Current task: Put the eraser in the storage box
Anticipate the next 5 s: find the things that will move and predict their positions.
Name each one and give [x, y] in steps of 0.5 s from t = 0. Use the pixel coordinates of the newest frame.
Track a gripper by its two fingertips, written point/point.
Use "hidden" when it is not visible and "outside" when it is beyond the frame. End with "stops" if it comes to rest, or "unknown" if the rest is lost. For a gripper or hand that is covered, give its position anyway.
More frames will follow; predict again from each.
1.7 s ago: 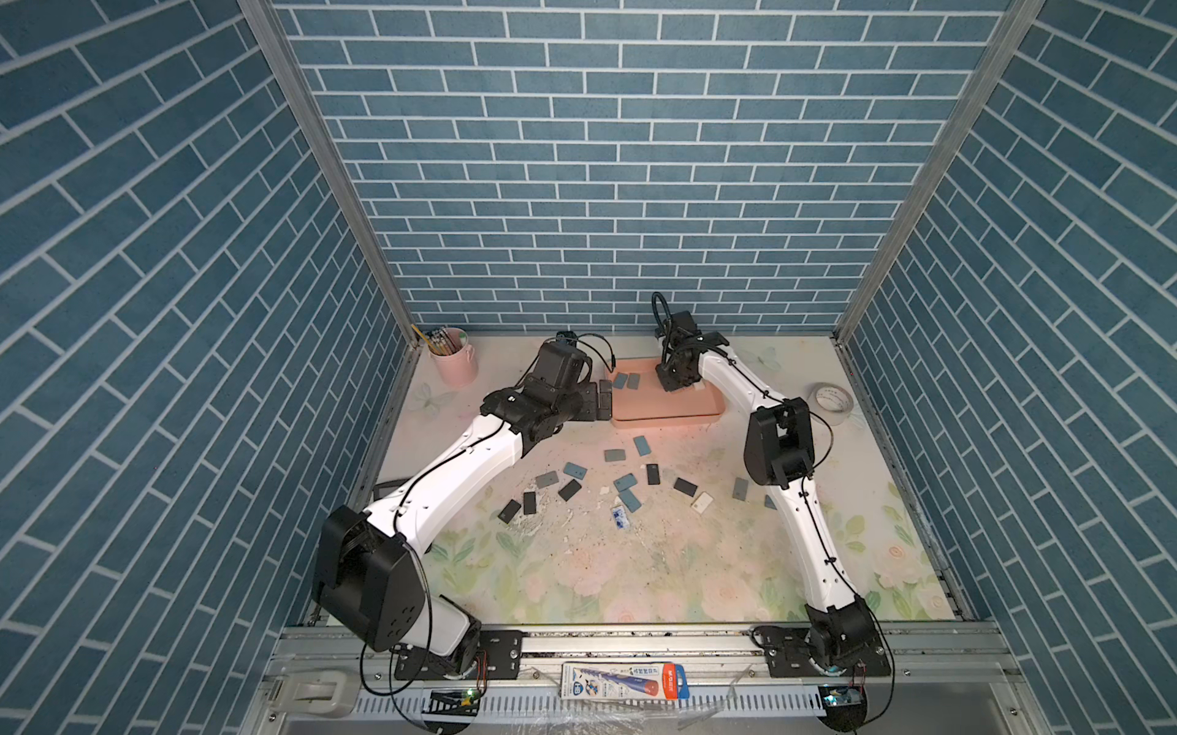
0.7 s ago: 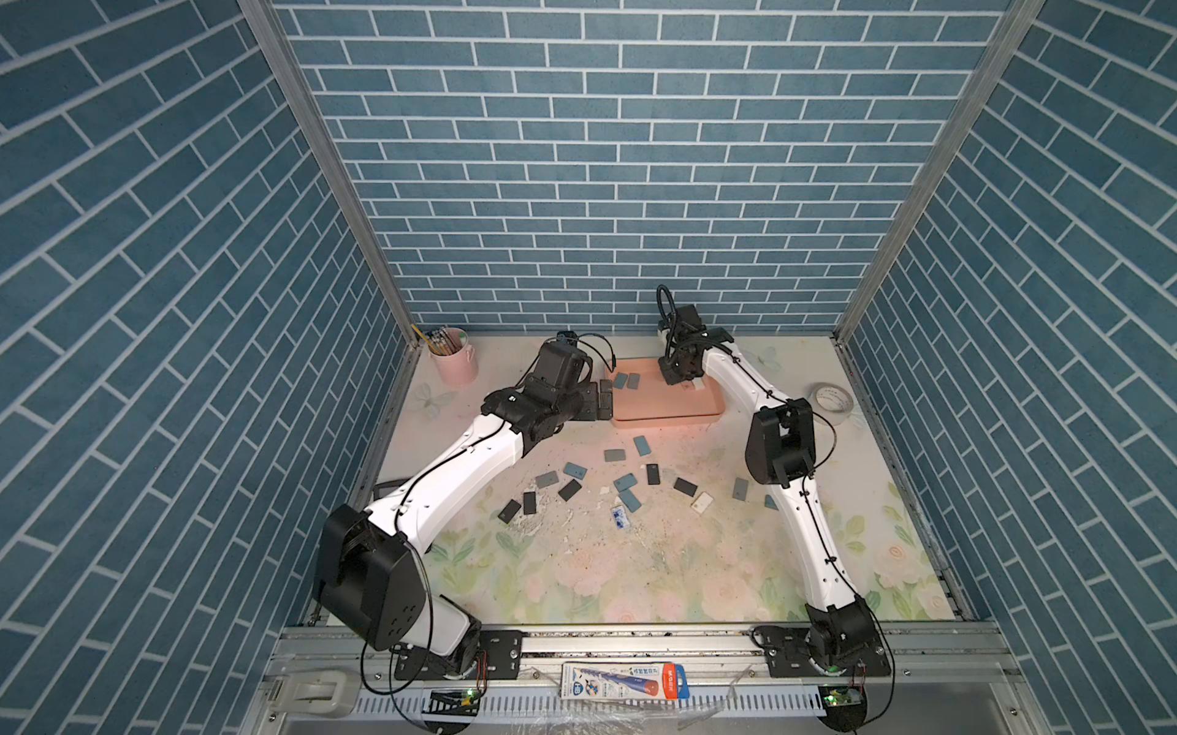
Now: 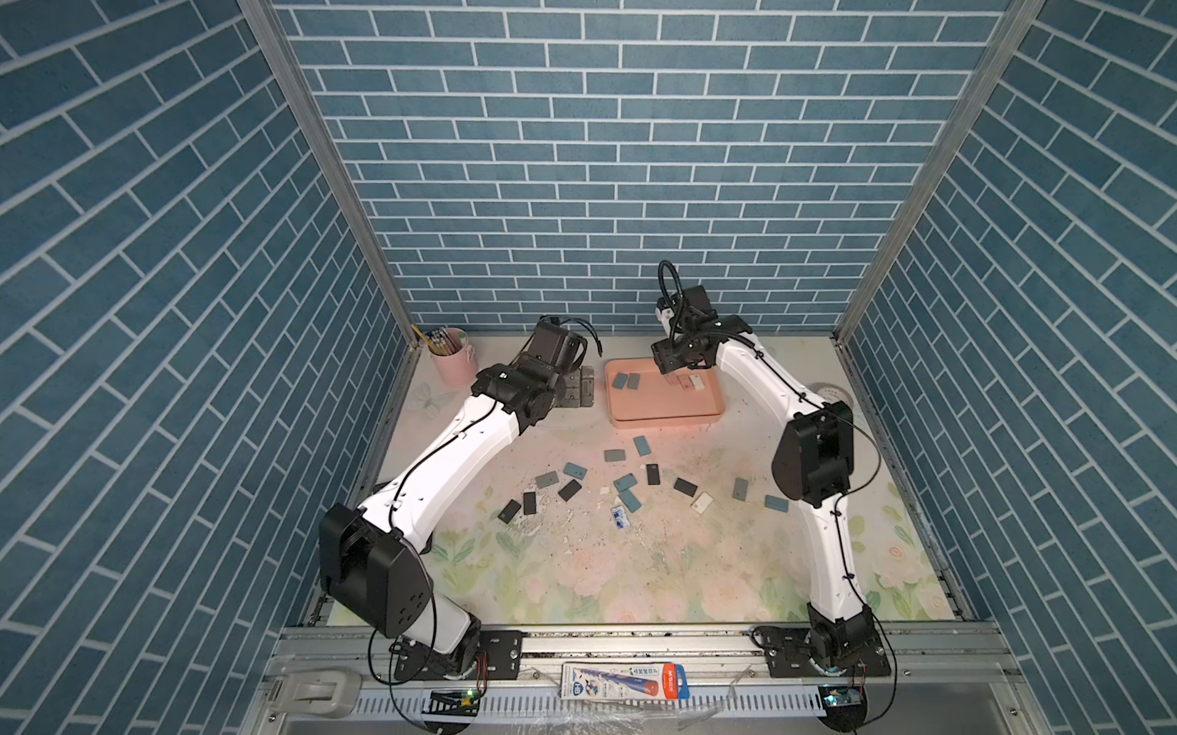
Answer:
robot's left gripper: [533, 383]/[583, 384] [496, 455]/[544, 453] [481, 515]/[527, 500] [497, 515]/[530, 504] [506, 515]/[533, 509] [497, 519]/[525, 512] [498, 521]/[523, 514] [506, 515]/[522, 511] [510, 480]/[529, 476] [498, 522]/[519, 517] [507, 513]/[522, 510]
robot's right gripper: [656, 360]/[682, 350] [678, 402]/[719, 389] [660, 439]/[700, 422] stops

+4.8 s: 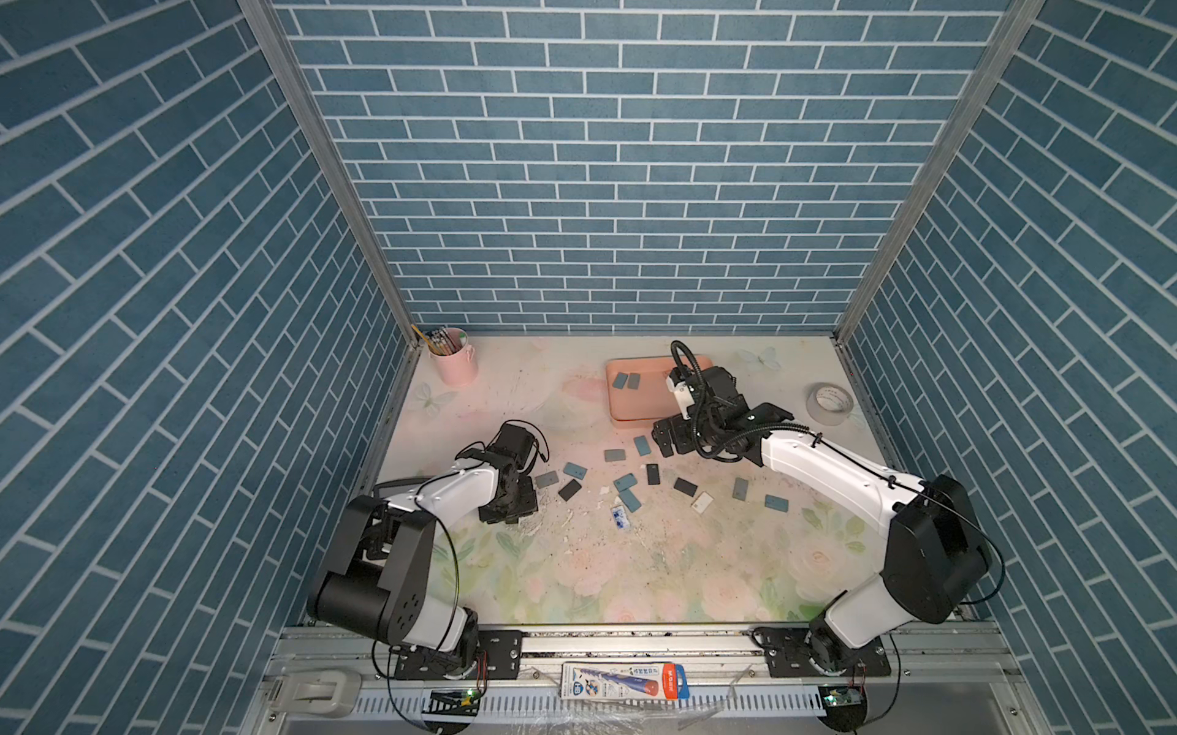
black eraser: [511, 511] hidden hidden hidden hidden hidden hidden [614, 399] [614, 399] [614, 399] hidden
robot's left gripper: [504, 515]/[524, 510] [507, 514]/[519, 511] [512, 486]/[524, 484] [564, 395]/[575, 394] [627, 372]/[638, 373] [623, 391]/[633, 391] [614, 395]/[624, 396] [609, 397]/[626, 399] [612, 384]/[639, 385] [630, 369]/[673, 371] [633, 424]/[672, 424]
robot's right gripper: [654, 435]/[693, 421] [654, 435]/[693, 422] [659, 429]/[699, 416] [687, 405]/[729, 402] [714, 391]/[756, 394] [711, 396]/[752, 400] [709, 395]/[750, 400] [709, 397]/[749, 401] [725, 414]/[764, 419] [733, 481]/[768, 486] [730, 493]/[752, 495]

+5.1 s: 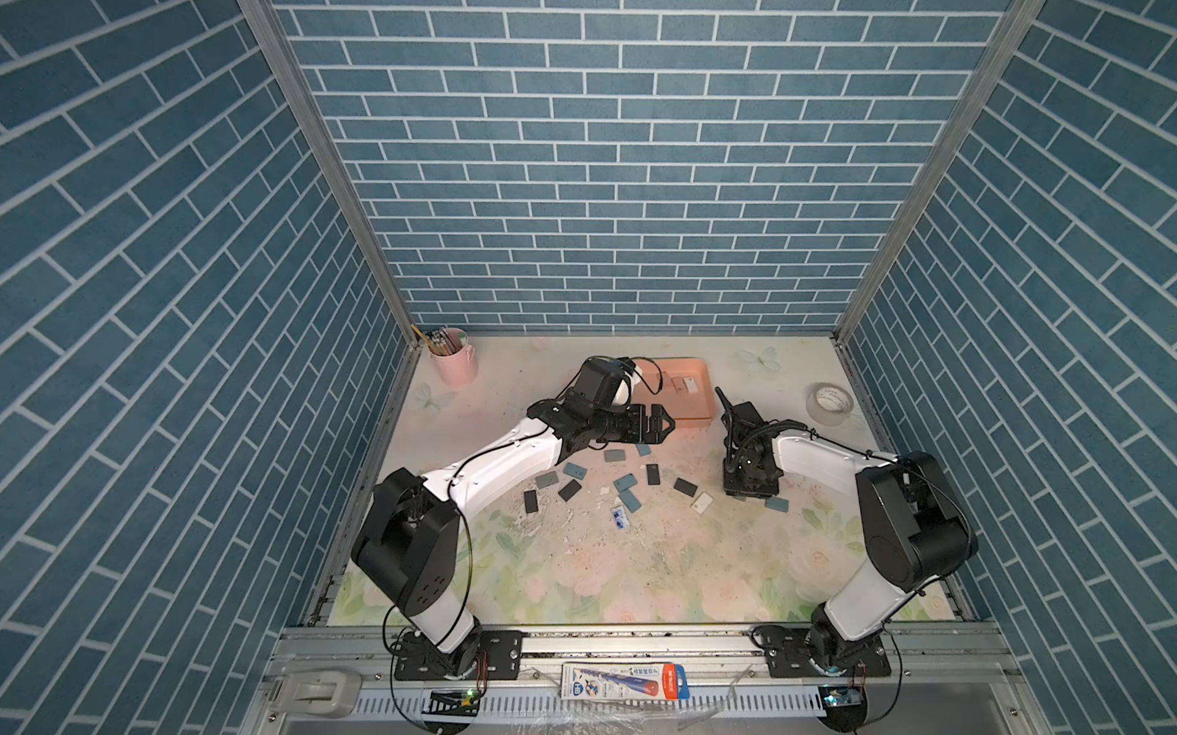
grey eraser: [739, 489] hidden hidden hidden hidden [657, 384] stops
robot's left gripper: [635, 425]/[675, 425] [643, 418]/[682, 418] [627, 403]/[664, 397] [615, 410]/[651, 402] [613, 414]/[649, 407] [609, 418]/[646, 411] [599, 424]/[638, 419] [585, 418]/[627, 417] [623, 423]/[666, 430] [635, 428]/[676, 436] [635, 429]/[676, 436]
robot's right gripper: [731, 491]/[750, 493] [736, 477]/[746, 478] [692, 384]/[700, 384] [657, 386]/[664, 384] [648, 387]/[655, 385] [650, 386]/[659, 383] [648, 385]/[663, 380] [649, 361]/[671, 354] [730, 441]/[765, 438] [755, 500]/[798, 509] [746, 497]/[787, 509]

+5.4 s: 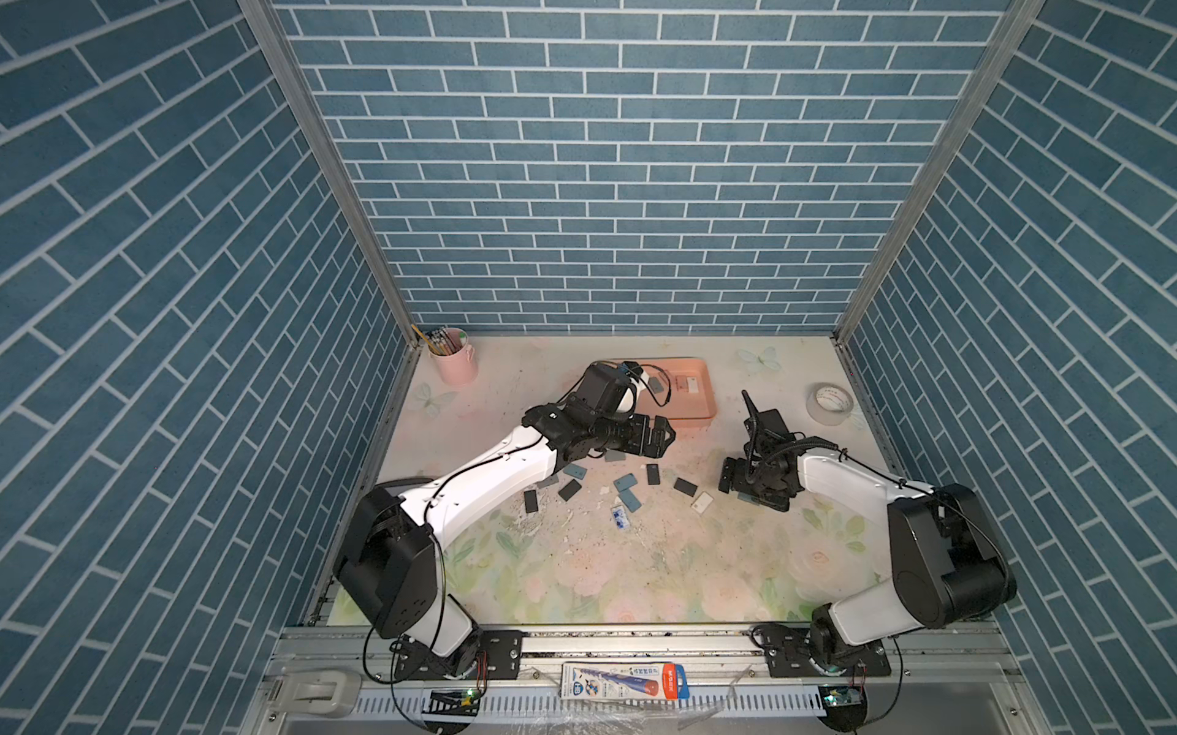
blue eraser: hidden hidden hidden [721, 492] [713, 492] [713, 493] [713, 494] hidden hidden hidden [640, 386]
robot's left gripper: [633, 429]/[675, 437] [630, 429]/[672, 438] [631, 430]/[673, 439] [631, 431]/[673, 439] [631, 431]/[673, 439] [631, 431]/[673, 439] [631, 431]/[673, 439] [618, 420]/[659, 423] [591, 416]/[627, 405] [583, 420]/[618, 408] [582, 419]/[617, 409]
robot's right gripper: [719, 487]/[759, 500] [714, 472]/[756, 483] [740, 478]/[783, 485] [731, 496]/[776, 497] [720, 487]/[764, 490] [704, 486]/[731, 490] [706, 493]/[720, 495] [700, 463]/[712, 464] [653, 376]/[662, 375] [635, 381]/[645, 379] [631, 387]/[642, 385]

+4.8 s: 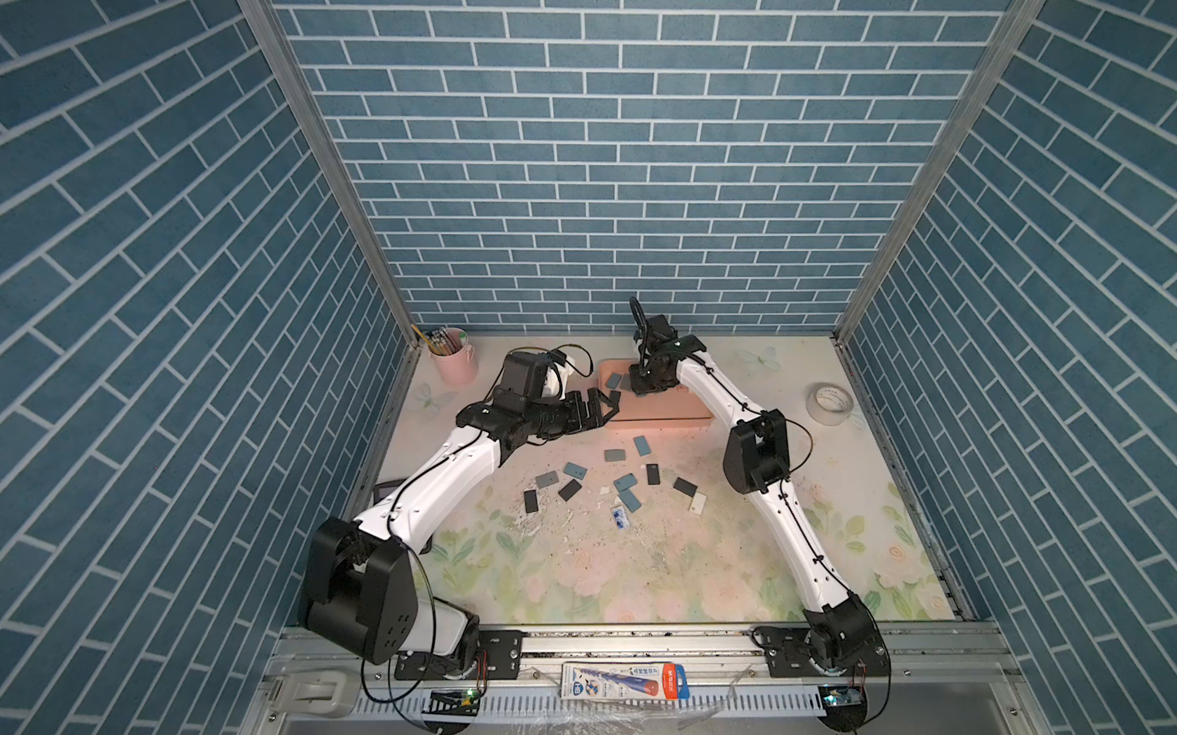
robot's left gripper: [583, 419]/[617, 408] [581, 420]/[616, 409] [554, 436]/[596, 428] [501, 485]/[547, 472] [511, 511]/[546, 497] [519, 503]/[541, 496] [524, 502]/[538, 500] [553, 434]/[566, 434] [597, 387]/[608, 389] [621, 391]/[632, 393] [629, 397]/[639, 399]
robot's right gripper: [631, 388]/[641, 387] [633, 384]/[645, 382] [628, 378]/[648, 375] [625, 366]/[663, 357] [648, 435]/[687, 425] [651, 428]/[691, 419] [651, 426]/[692, 417] [659, 420]/[699, 412] [690, 395]/[732, 397] [695, 398]/[736, 401] [695, 402]/[736, 406]

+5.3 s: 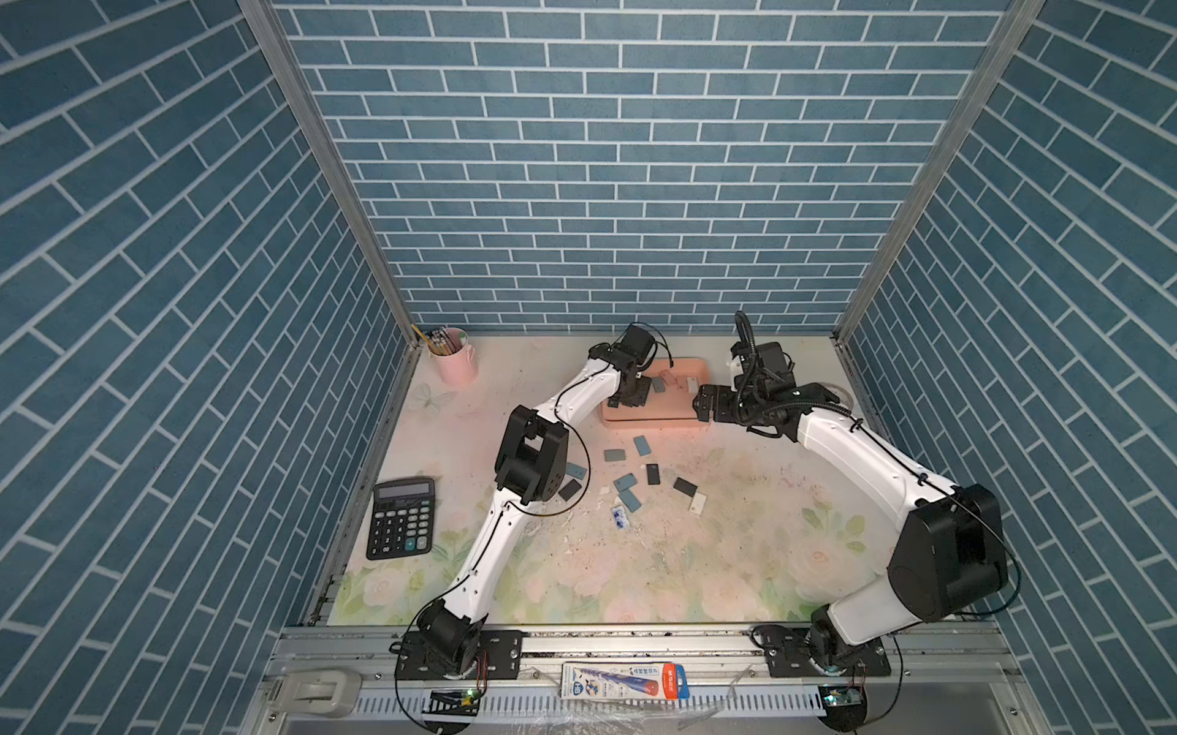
robot's left gripper: [625, 395]/[636, 398] [622, 395]/[636, 399] [626, 378]/[647, 382] [599, 359]/[643, 358] [591, 416]/[630, 411] [592, 410]/[631, 405] [590, 402]/[626, 392] stops
robot's right gripper: [696, 404]/[737, 408] [695, 404]/[736, 409] [697, 411]/[738, 415] [697, 483]/[732, 484] [691, 506]/[712, 506] [696, 492]/[705, 492] [671, 391]/[680, 391] [642, 403]/[650, 404] stops

